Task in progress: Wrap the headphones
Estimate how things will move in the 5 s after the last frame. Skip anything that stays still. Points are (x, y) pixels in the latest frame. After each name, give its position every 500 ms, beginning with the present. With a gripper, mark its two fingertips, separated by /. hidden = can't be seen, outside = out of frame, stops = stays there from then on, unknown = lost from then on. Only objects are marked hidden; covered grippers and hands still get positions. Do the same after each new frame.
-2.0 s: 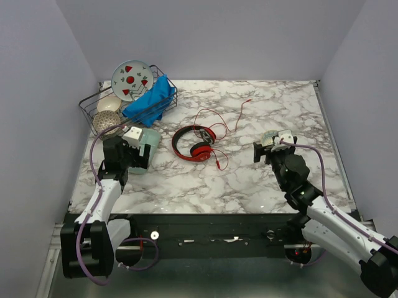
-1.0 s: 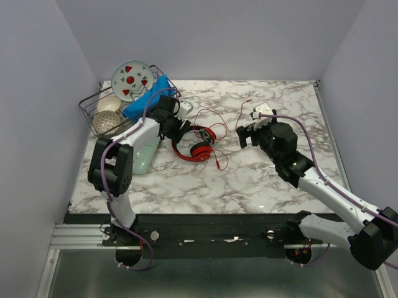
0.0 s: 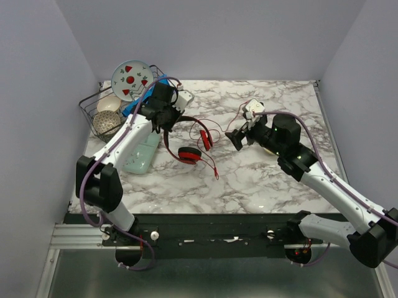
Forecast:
red headphones with cable: (189, 141) (188, 136) (184, 133) (183, 140) (171, 122) (172, 116) (173, 92) (173, 82) (174, 73) (175, 68) (193, 103)
robot's left gripper: (172, 125)/(172, 125) (171, 113)/(171, 113) (165, 110)/(165, 110) (165, 111)/(165, 111) (155, 113)/(155, 113) (151, 96)/(151, 96) (145, 85)/(145, 85) (140, 63)/(140, 63) (141, 55)/(141, 55) (142, 53)/(142, 53) (148, 75)/(148, 75)
robot's right gripper: (225, 133)/(241, 115) (214, 134)/(225, 114) (217, 146)/(224, 127) (214, 137)/(214, 137) (257, 118)/(257, 118) (259, 121)/(259, 121) (237, 126)/(256, 115) (204, 158)/(212, 136) (205, 161)/(215, 140) (200, 142)/(203, 136) (234, 120)/(234, 120)

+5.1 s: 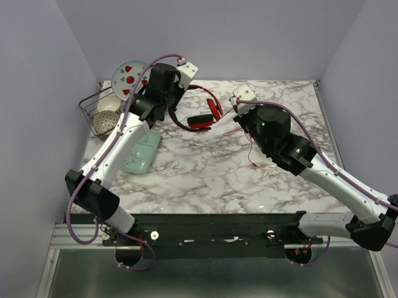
red headphones with cable: (197, 110) (212, 124) (218, 131) (220, 135) (218, 118) (209, 87) (191, 52) (170, 27) (156, 33) (171, 87) (183, 110)
robot's left gripper: (173, 95)/(173, 95) (192, 108)/(192, 108) (200, 116)/(200, 116) (203, 117)/(203, 117) (195, 86)/(195, 86) (181, 61)/(181, 61) (159, 41)/(159, 41) (137, 28)/(137, 28) (118, 29)/(118, 29) (152, 74)/(152, 74) (162, 90)/(162, 90)
robot's right gripper: (242, 106)/(242, 106) (235, 99)/(235, 99) (234, 97)/(234, 97) (226, 116)/(230, 112) (212, 120)/(218, 113) (206, 122)/(212, 116) (207, 123)/(207, 123) (187, 135)/(187, 135) (172, 145)/(172, 145) (208, 119)/(208, 119) (237, 91)/(237, 91)

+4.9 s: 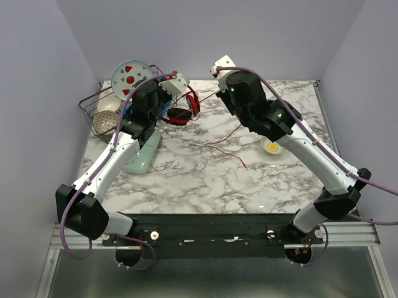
red headphones with cable: (180, 106) (191, 122) (195, 133) (201, 113) (208, 83) (196, 60) (174, 44) (182, 98) (200, 126) (205, 138) (209, 122)
robot's left gripper: (155, 84)/(155, 84) (173, 99)/(173, 99) (180, 109)/(180, 109) (181, 91)/(181, 91) (180, 58)/(180, 58) (165, 38)/(165, 38) (133, 27)/(133, 27) (150, 63)/(150, 63) (182, 101)/(182, 101) (190, 113)/(190, 113) (190, 97)/(190, 97)
robot's right gripper: (231, 95)/(231, 95) (237, 83)/(237, 83) (242, 93)/(242, 93) (221, 107)/(223, 106) (200, 107)/(203, 104) (201, 120)/(201, 120) (185, 154)/(185, 154) (199, 137)/(199, 137) (231, 105)/(231, 105) (240, 112)/(240, 112) (213, 118)/(217, 114)

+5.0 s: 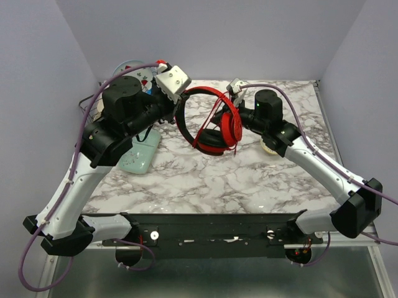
red headphones with cable: (210, 121) (212, 101) (210, 91) (199, 60) (180, 95) (193, 133) (203, 140) (204, 143) (200, 151) (195, 154) (185, 149)
robot's left gripper: (189, 95)/(189, 95) (186, 77)/(186, 77) (183, 70)/(183, 70) (164, 47)/(164, 47) (156, 81)/(156, 81) (177, 110)/(177, 110) (185, 122)/(185, 122) (189, 125)/(189, 125) (185, 131)/(185, 131) (181, 135)/(181, 135) (166, 134)/(166, 134)
robot's right gripper: (210, 119)/(214, 115) (208, 134)/(213, 129) (213, 134)/(213, 134) (190, 145)/(190, 145) (197, 156)/(197, 156) (214, 132)/(214, 132) (226, 124)/(226, 124) (220, 130)/(220, 130) (219, 146)/(224, 140) (223, 154)/(232, 145) (232, 149)/(245, 141)

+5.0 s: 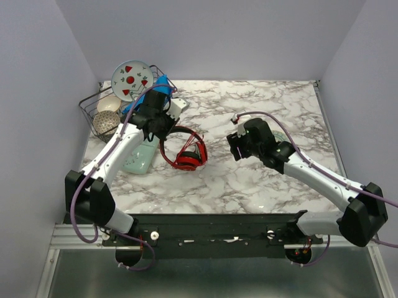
robot's left gripper: (169, 134)/(169, 134) (166, 137)/(166, 137) (169, 142)/(172, 144) (160, 128)/(175, 137) (134, 127)/(154, 136) (111, 148)/(132, 152) (111, 150)/(133, 155) (121, 154)/(141, 161) (121, 154)/(141, 160) (121, 154)/(142, 160) (127, 150)/(146, 158)
robot's right gripper: (231, 150)/(244, 142) (236, 147)/(250, 140) (237, 148)/(250, 141) (238, 147)/(252, 139) (249, 145)/(271, 138) (265, 140)/(288, 139) (267, 139)/(291, 141) (271, 141)/(294, 143) (270, 142)/(293, 144) stops

